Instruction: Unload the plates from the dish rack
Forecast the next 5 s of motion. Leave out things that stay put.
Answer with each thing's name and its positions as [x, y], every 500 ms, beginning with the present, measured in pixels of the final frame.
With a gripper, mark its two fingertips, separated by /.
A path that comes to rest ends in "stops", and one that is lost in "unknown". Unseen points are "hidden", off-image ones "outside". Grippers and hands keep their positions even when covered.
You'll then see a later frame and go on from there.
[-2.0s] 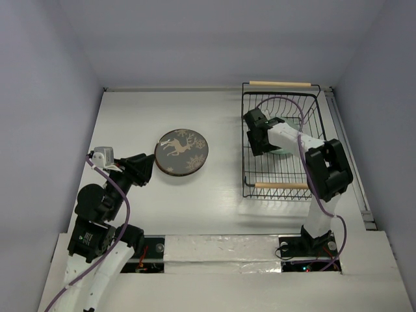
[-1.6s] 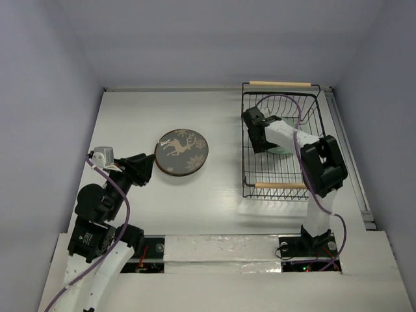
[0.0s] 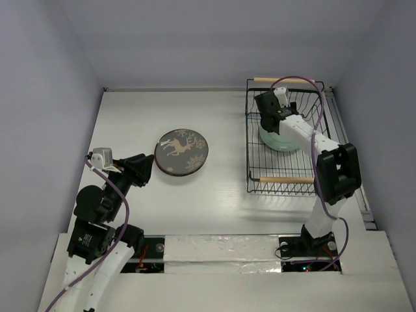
left gripper: [154, 155]/[150, 171] [164, 154]/[158, 168] [175, 151]/[167, 165] [196, 146]/[187, 159] [206, 150]/[197, 162] [215, 149]/[207, 159] [229, 141]/[222, 150] [241, 138]/[234, 146] [253, 138]/[248, 145] [257, 141]/[254, 146] [257, 140]/[254, 145]
right gripper: [267, 131]/[294, 107] [280, 129]/[298, 125] [294, 126]/[306, 145] [294, 132]/[307, 153] [297, 135]/[307, 160] [296, 131]/[306, 151] [280, 132]/[293, 144] [263, 135]/[276, 137] [262, 138]/[274, 137] [262, 141]/[274, 139] [260, 140]/[271, 137]

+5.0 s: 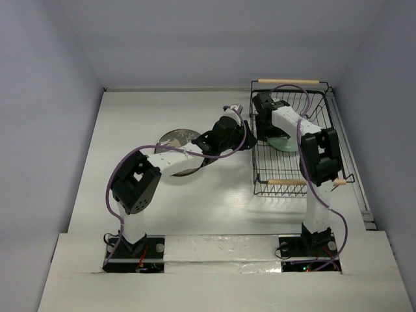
green plate with flower: [286, 133] [288, 131] [299, 128] [309, 124] [313, 122] [315, 117] [319, 101] [302, 85] [240, 105] [185, 132] [182, 142]
left gripper: [257, 140]/[254, 145] [257, 140]/[254, 145] [256, 138]/[253, 143] [256, 137]/[253, 142] [255, 135]/[251, 141] [255, 135]/[251, 140] [261, 138]/[257, 146] [254, 117]/[247, 134] [203, 127]/[197, 150] [160, 156]/[157, 180] [161, 159]/[158, 182]
right gripper: [260, 140]/[271, 136] [262, 142]/[272, 138] [272, 131]/[282, 130] [293, 124]/[302, 124] [306, 121]/[313, 122] [309, 117]/[316, 118] [316, 110]/[322, 112] [309, 100]/[314, 106] [253, 115]/[257, 120] [201, 135]/[205, 138] [194, 143]/[202, 146]

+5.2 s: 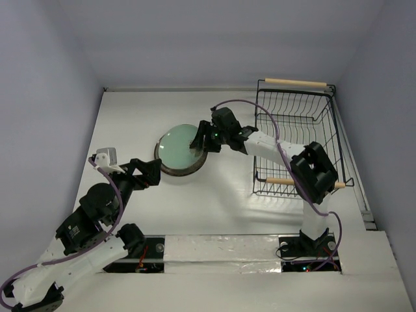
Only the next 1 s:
right gripper: [190, 147]/[200, 150] [197, 153]/[210, 154] [256, 137]/[264, 154]

